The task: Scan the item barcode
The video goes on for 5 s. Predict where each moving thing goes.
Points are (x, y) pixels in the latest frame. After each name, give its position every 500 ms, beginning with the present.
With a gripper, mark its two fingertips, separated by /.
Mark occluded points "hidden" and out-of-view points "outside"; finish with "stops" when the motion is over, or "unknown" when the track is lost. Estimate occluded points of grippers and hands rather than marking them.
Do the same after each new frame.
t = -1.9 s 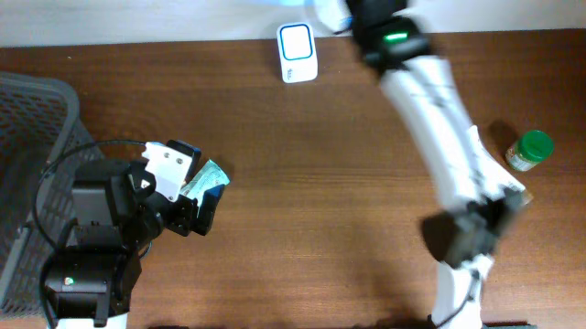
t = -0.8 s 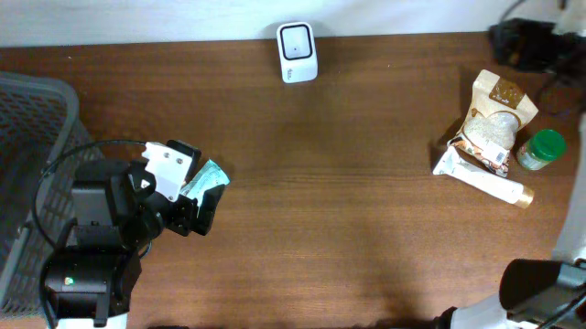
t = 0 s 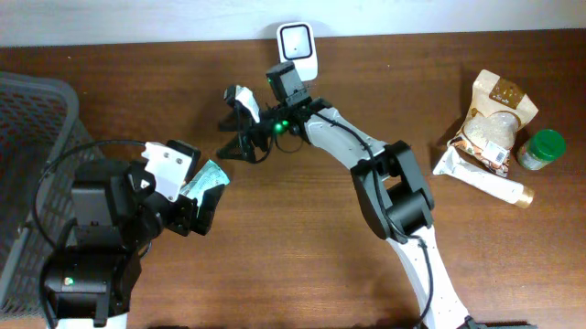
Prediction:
teal packet: (203, 184) (203, 184) (261, 138) (318, 92) (348, 60) (353, 50) (338, 48) (313, 46) (295, 45) (309, 55) (415, 95)
robot's right gripper: (218, 154)/(220, 129) (217, 179)/(220, 166) (207, 182)/(210, 178) (310, 123)/(310, 123) (381, 45)/(381, 45) (373, 45)/(373, 45) (354, 10)/(354, 10) (310, 38)/(310, 38) (291, 48)/(291, 47) (281, 50)/(282, 50) (428, 9)/(428, 9)

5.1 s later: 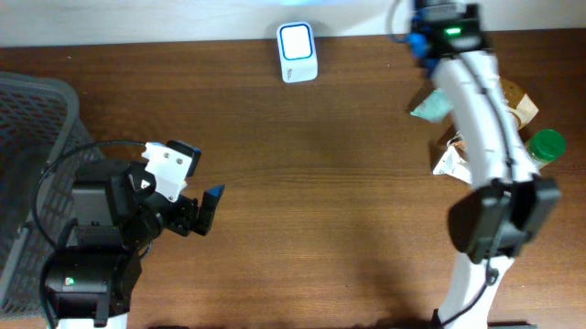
teal packet: (437, 103) (442, 111) stops
small orange packet: (167, 186) (167, 186) (167, 186) (167, 186) (167, 186) (164, 181) (161, 180) (162, 179) (227, 165) (269, 149) (293, 152)
robot's left gripper: (171, 166)/(221, 188) (171, 166)/(221, 188) (170, 163)/(221, 185) (103, 189)/(168, 195) (106, 188)/(171, 195) (108, 190)/(172, 197) (108, 191)/(173, 198) (109, 191)/(173, 198) (110, 194)/(174, 201) (125, 188)/(183, 194) (204, 151)/(245, 170)
robot's right gripper: (468, 23)/(468, 23) (475, 66)/(477, 67) (306, 108)/(344, 96) (222, 161)/(241, 139) (165, 184)/(179, 155) (176, 182)/(181, 176) (166, 175)/(185, 152) (166, 172)/(168, 169) (214, 163)/(214, 163) (281, 142)/(281, 142) (345, 107)/(345, 107)

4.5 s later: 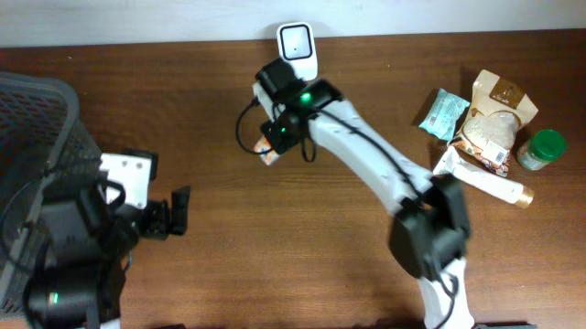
small orange packet: (270, 148) (295, 153) (320, 157) (317, 151) (322, 139) (331, 143) (334, 73) (318, 63) (300, 63) (401, 59) (490, 115)
robot's left gripper: (130, 184)/(186, 191) (205, 150)/(245, 169) (222, 141)/(259, 163) stops
robot's right gripper: (282, 136)/(282, 136) (346, 107)/(346, 106) (332, 152)/(349, 141) (319, 155)/(328, 147) (332, 120)/(332, 120) (336, 132)/(336, 131) (346, 61)/(346, 61) (294, 46)/(294, 46) (304, 63)/(304, 63) (363, 46)/(364, 46) (522, 135)/(522, 135)

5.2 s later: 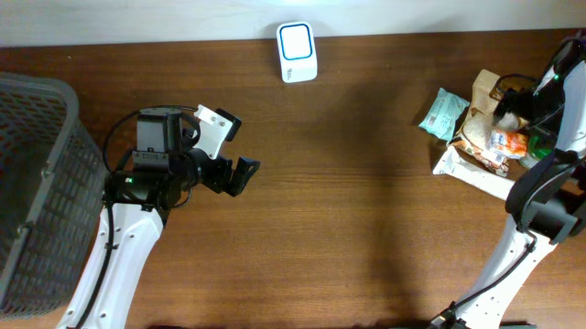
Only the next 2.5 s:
robot's left gripper: (220, 143)/(257, 165) (220, 143)/(257, 165) (220, 143)/(258, 165) (220, 143)/(258, 165) (220, 143)/(258, 165) (154, 206)/(208, 215)
robot's right gripper: (498, 123)/(539, 144) (412, 164)/(463, 158) (396, 187)/(440, 186) (404, 202)/(456, 186) (398, 209)/(446, 192) (398, 209)/(446, 192)

